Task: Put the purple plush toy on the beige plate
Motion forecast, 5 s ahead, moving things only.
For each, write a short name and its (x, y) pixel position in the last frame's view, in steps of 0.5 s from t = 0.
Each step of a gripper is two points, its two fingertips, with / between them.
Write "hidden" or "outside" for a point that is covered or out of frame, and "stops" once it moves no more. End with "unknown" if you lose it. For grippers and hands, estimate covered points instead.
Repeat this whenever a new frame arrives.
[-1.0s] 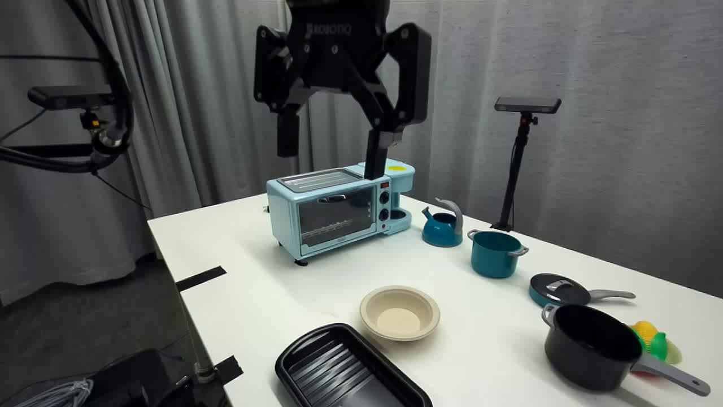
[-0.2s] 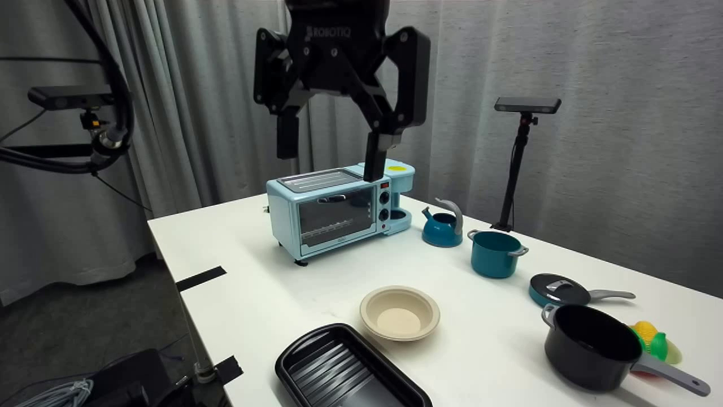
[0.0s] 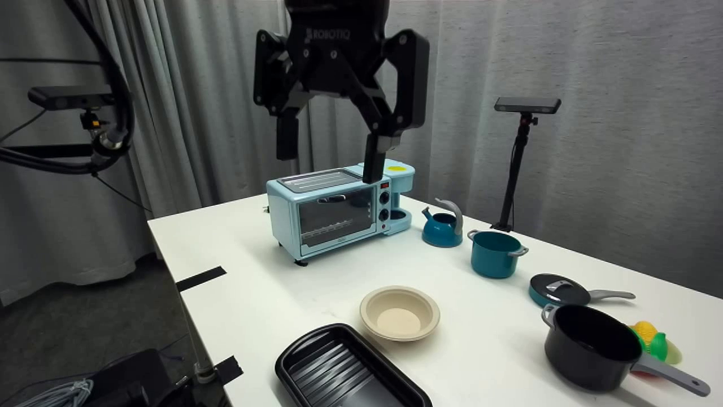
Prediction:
robot gripper: (287, 158)/(372, 182) (286, 158)/(363, 184) (288, 154)/(346, 184) (348, 98)/(404, 108) (375, 102)/(436, 113) (418, 158)/(483, 182) (475, 257)/(542, 307) (523, 341)/(592, 406) (529, 355)/(597, 406) (521, 360)/(585, 406) outside

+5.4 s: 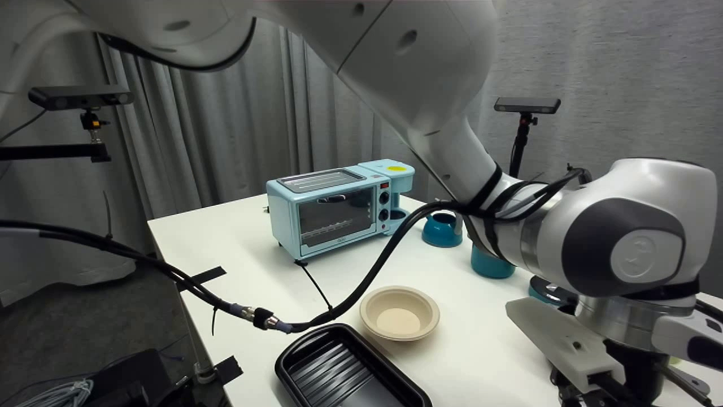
purple plush toy: hidden hidden (599, 389) (535, 297) (474, 248) (427, 268) (406, 291) (397, 307) (402, 311) (408, 310) (410, 310)
robot gripper: outside outside (587, 380)/(619, 406) (525, 290)/(548, 312) (466, 242)/(482, 261) (420, 261)/(433, 280) (402, 284)/(413, 303) (395, 299)/(404, 318) (398, 304)/(409, 322) (400, 296)/(425, 323) (408, 284)/(438, 315)

